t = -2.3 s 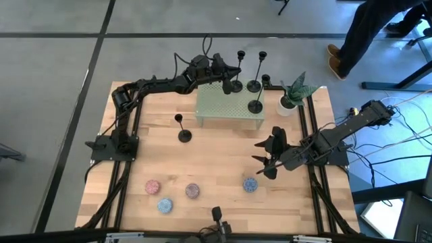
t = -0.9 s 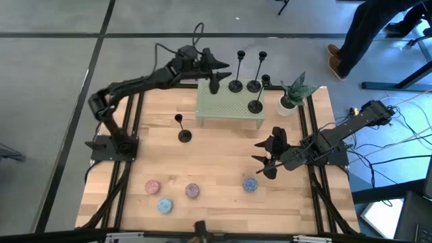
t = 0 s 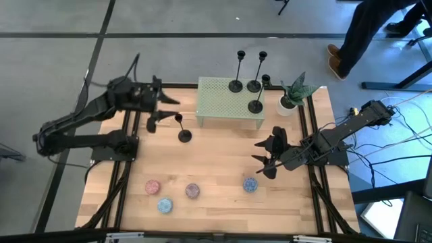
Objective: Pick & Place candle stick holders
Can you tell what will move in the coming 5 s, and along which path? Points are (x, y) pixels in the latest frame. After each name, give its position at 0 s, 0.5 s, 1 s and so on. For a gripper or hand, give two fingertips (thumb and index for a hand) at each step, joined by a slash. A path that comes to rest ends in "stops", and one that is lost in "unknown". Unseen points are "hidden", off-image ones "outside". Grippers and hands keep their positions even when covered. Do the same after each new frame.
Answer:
black candlestick holder: (183, 130) (183, 130) (183, 130) (183, 130) (183, 130) (183, 130) (183, 129) (185, 127) (188, 128) (204, 127) (229, 113)
robot's left gripper: (179, 104)/(178, 113) (172, 113)/(172, 120) (173, 119)/(174, 126) (178, 123)/(179, 130) (181, 121)/(182, 127) (182, 119)/(184, 126) (184, 120)/(185, 124) (185, 119)/(185, 120) (189, 122)/(189, 122) (203, 119)/(203, 120) (236, 105)/(236, 106)
robot's right gripper: (252, 156)/(255, 145) (252, 155)/(255, 145) (252, 155)/(255, 145) (252, 155)/(255, 145) (251, 151)/(254, 141) (250, 150)/(254, 140) (250, 150)/(254, 140) (255, 149)/(258, 139) (262, 149)/(266, 140) stops

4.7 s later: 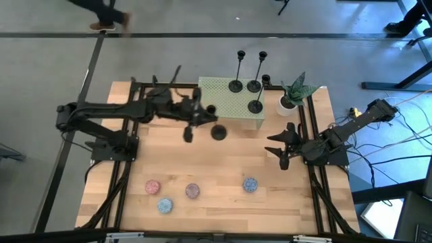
black candlestick holder: (216, 124) (238, 106) (237, 96) stops
robot's left gripper: (218, 117)/(218, 118) (242, 99)/(242, 100) (242, 87)/(242, 88) (243, 89)/(244, 89) (245, 90)/(245, 90) (245, 89)/(245, 90) (244, 88)/(245, 91) (243, 86)/(243, 93) (218, 85)/(218, 93) (189, 122)/(186, 131) (176, 141)/(175, 148)
robot's right gripper: (265, 148)/(268, 138) (265, 148)/(267, 139) (265, 148)/(268, 139) (265, 148)/(267, 139) (265, 148)/(267, 139) (265, 148)/(267, 139) (265, 148)/(267, 139) (265, 148)/(267, 139) (265, 148)/(267, 139) (265, 147)/(268, 138) (260, 137)/(263, 128)

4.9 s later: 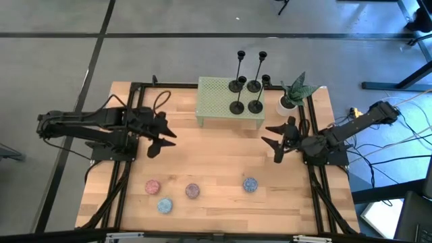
robot's left gripper: (176, 138)/(176, 145) (177, 143)/(176, 150) (179, 139)/(178, 150) (174, 151)/(173, 161) (156, 164)/(157, 174) (144, 172)/(146, 182) (141, 174)/(143, 184) (145, 181)/(147, 191) (150, 182)/(152, 191) (156, 182)/(158, 192) (154, 183)/(156, 193)
robot's right gripper: (262, 137)/(266, 129) (251, 147)/(253, 137) (249, 154)/(249, 143) stops

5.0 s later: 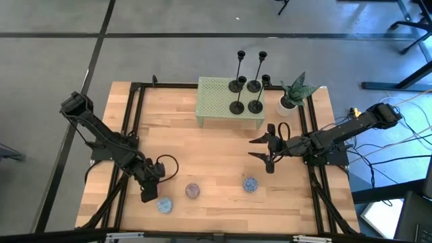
pink round candle tin: (153, 188) (154, 189) (156, 189) (163, 187) (168, 186) (170, 184) stops
robot's left gripper: (154, 183)/(156, 193) (150, 182)/(152, 193) (152, 185)/(154, 197) (153, 187)/(154, 199) (157, 183)/(159, 193) (160, 181)/(162, 191) (160, 181)/(163, 192) (160, 181)/(162, 192) (166, 179)/(168, 191) (168, 172)/(169, 185) (173, 171)/(173, 184)

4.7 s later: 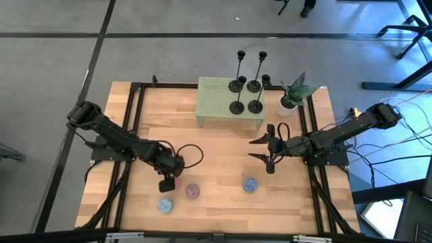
pink round candle tin: (173, 182) (173, 182) (172, 183) (172, 183) hidden hidden hidden hidden (217, 89) (219, 86) (217, 85)
human hand: outside outside outside outside outside outside outside outside (190, 237)/(187, 228) (194, 231)/(189, 221) (192, 229)/(189, 218)
robot's left gripper: (172, 171)/(173, 184) (175, 169)/(175, 184) (177, 172)/(176, 187) (175, 174)/(175, 189) (175, 175)/(174, 190) (178, 172)/(177, 185) (194, 135)/(193, 149) (205, 92)/(208, 105) (217, 82)/(220, 94) (217, 79)/(220, 91) (217, 78)/(220, 91)

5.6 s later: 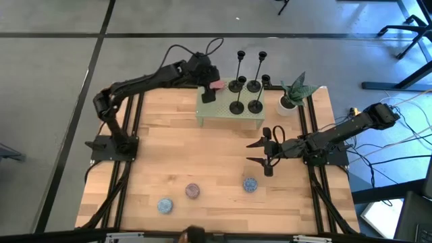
robot's left gripper: (218, 75)/(220, 89) (193, 125)/(190, 139) (197, 161)/(194, 176) (201, 185)/(197, 201) (198, 185)/(198, 201) (193, 187)/(195, 202) stops

